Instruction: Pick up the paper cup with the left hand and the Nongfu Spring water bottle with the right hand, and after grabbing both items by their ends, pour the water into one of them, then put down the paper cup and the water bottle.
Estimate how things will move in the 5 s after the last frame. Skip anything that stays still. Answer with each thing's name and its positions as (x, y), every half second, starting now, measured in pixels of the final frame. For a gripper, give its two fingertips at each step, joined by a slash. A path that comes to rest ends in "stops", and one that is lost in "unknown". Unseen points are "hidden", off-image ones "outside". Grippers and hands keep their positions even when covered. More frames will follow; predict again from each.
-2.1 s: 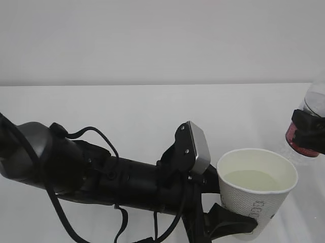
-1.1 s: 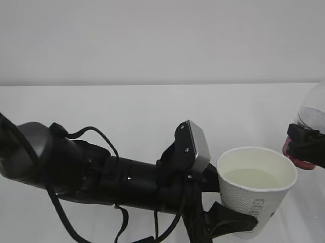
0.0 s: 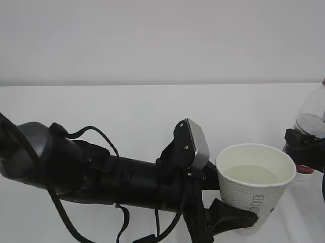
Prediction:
robot's right gripper: (290, 135)/(314, 135) (288, 135)/(316, 136) (287, 135)/(316, 135) (287, 135)/(317, 135) (285, 133)/(317, 133) (285, 137)/(318, 137) (292, 158)/outside (301, 155)/outside (305, 142)/outside (312, 133)/outside (313, 107)/outside

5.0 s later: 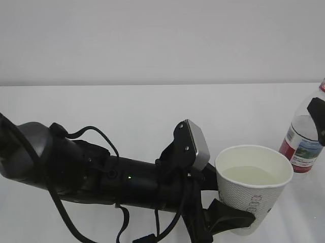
white paper cup: (253, 187) (253, 187) (250, 180) (249, 168) (239, 154) (216, 135) (199, 124) (185, 121) (167, 113) (152, 114) (137, 115)
robot's left gripper: (237, 189)/(250, 218) (237, 189)/(250, 217) (236, 183)/(250, 209) (236, 171)/(252, 196) (230, 159)/(246, 181) (207, 141)/(222, 158) (193, 131)/(208, 146) (179, 129)/(193, 142) (164, 121)/(177, 134) (142, 120)/(156, 130) (137, 118)/(150, 127)
robot's right gripper: (313, 105)/outside (319, 92)/outside (323, 93)/outside stops

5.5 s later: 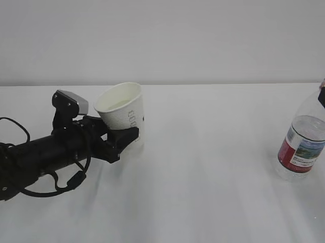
white paper cup: (121, 115) (109, 118) (96, 120) (90, 125) (87, 130) (84, 135) (84, 135) (84, 136) (84, 136) stops
robot's left gripper: (119, 124)/(135, 131) (103, 123)/(120, 128) (89, 128)/(107, 132) (86, 132)/(105, 136) (81, 145)/(100, 149) (80, 144)/(99, 148) (77, 144)/(100, 149) (75, 142)/(102, 148) (75, 142)/(102, 148) (75, 144)/(102, 149) (71, 148)/(98, 153)

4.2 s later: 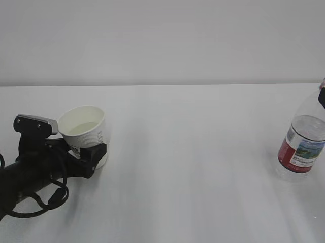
robot's left gripper: (75, 142)/(102, 148) (73, 146)/(100, 150) (71, 150)/(98, 155) (69, 149)/(96, 155) (66, 157)/(93, 164) (57, 160)/(84, 167) (50, 142)/(77, 150) (50, 132)/(70, 138) (47, 129)/(66, 134) (45, 109)/(66, 113) (41, 94)/(62, 98)
robot's right gripper: (324, 96)/outside (324, 96)/outside (324, 96)/outside (324, 96)/outside (324, 96)/outside outside outside outside outside outside outside

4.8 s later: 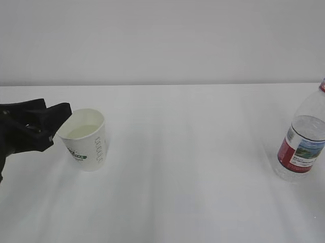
robot's left gripper: (46, 106)/(67, 109) (31, 83)/(54, 86) (4, 72)/(29, 75) outside/(2, 71) outside outside outside outside stops

